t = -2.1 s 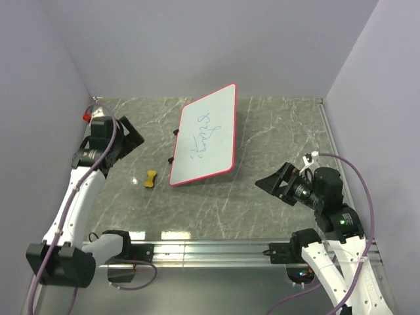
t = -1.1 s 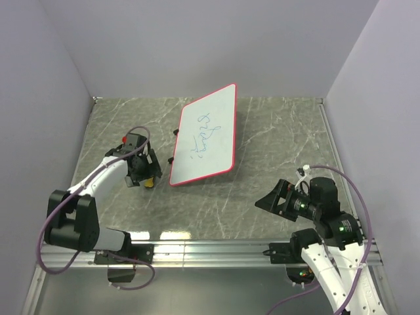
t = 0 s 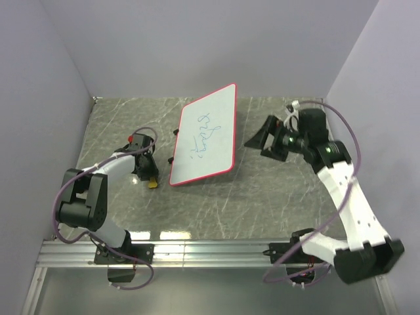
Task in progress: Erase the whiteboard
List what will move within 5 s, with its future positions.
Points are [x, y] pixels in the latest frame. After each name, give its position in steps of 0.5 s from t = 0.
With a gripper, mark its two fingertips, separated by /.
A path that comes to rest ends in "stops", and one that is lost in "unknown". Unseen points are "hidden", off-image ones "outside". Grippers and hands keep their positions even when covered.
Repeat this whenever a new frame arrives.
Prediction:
red-framed whiteboard: [205, 136] [208, 137] [211, 137] [216, 139] [218, 140] stops
yellow bone-shaped eraser: [152, 180] [162, 172] [172, 163] [182, 168] [184, 172] [189, 166] [212, 163] [209, 167] [218, 167] [229, 166] [213, 164]
robot's left gripper: [151, 178]/[157, 176] [158, 148]/[164, 145] [169, 147]/[174, 145] [185, 172]/[191, 171] [181, 175]/[186, 173] [184, 163]/[189, 162] [219, 158]/[224, 157] [212, 161]/[216, 160] [204, 165]/[209, 164] [241, 168]/[245, 169] [209, 159]/[213, 158]
robot's right gripper: [246, 144]/[261, 153] [227, 117]/[240, 127] [221, 120]/[234, 129] [224, 118]/[237, 126] [236, 122]/[244, 128] [237, 124]/[237, 124] [239, 128]/[239, 128] stops

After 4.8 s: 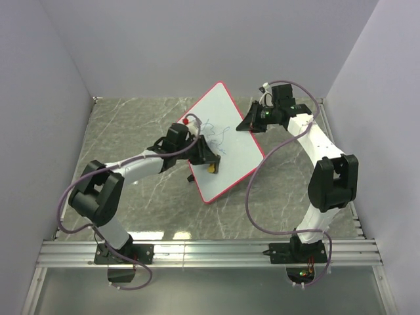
yellow bone-shaped eraser: [214, 165] [211, 162] [235, 165] [212, 156] [217, 151] [231, 156] [224, 161] [212, 160] [214, 147] [202, 136] [208, 136]
robot's left gripper: [215, 161]/[219, 160] [211, 159]/[216, 158] [235, 160]/[240, 159] [202, 150]/[206, 148] [226, 146]/[231, 145] [217, 148]/[221, 146] [222, 155]/[227, 155] [214, 157]/[218, 157] [217, 144]/[222, 143] [200, 133]/[205, 132] [210, 133]/[215, 132]

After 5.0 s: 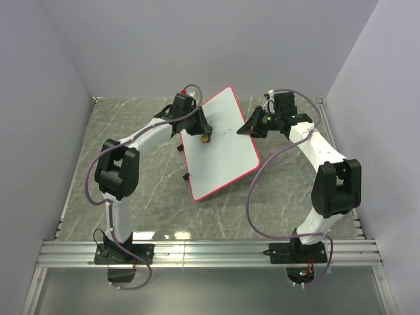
yellow bone-shaped eraser: [206, 135] [224, 140] [204, 134] [224, 138] [194, 127] [216, 123] [200, 121] [209, 124] [225, 131] [185, 136] [153, 150]
robot's left gripper: [207, 133]/[211, 132] [225, 134]/[230, 133] [207, 132]/[211, 131] [225, 133]/[230, 133] [194, 126]/[199, 124] [221, 121]/[225, 120] [202, 119]/[207, 117] [206, 122]/[210, 120] [227, 127]/[232, 126] [184, 134]/[189, 132] [147, 136]/[151, 133]

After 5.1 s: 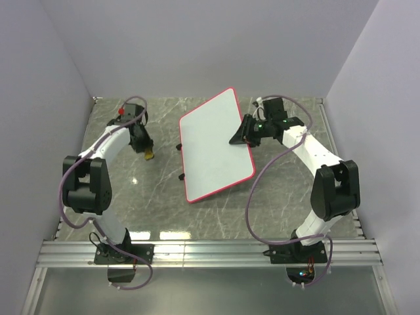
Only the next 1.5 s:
yellow bone-shaped eraser: [148, 152] [147, 172] stops
robot's left gripper: [146, 150]/[151, 147] [142, 174]/[154, 168] [136, 168]/[156, 158] [131, 137]/[151, 125]
robot's right gripper: [230, 142]/[234, 144] [227, 146]/[241, 151] [234, 138]/[250, 142] [255, 143]/[274, 147]

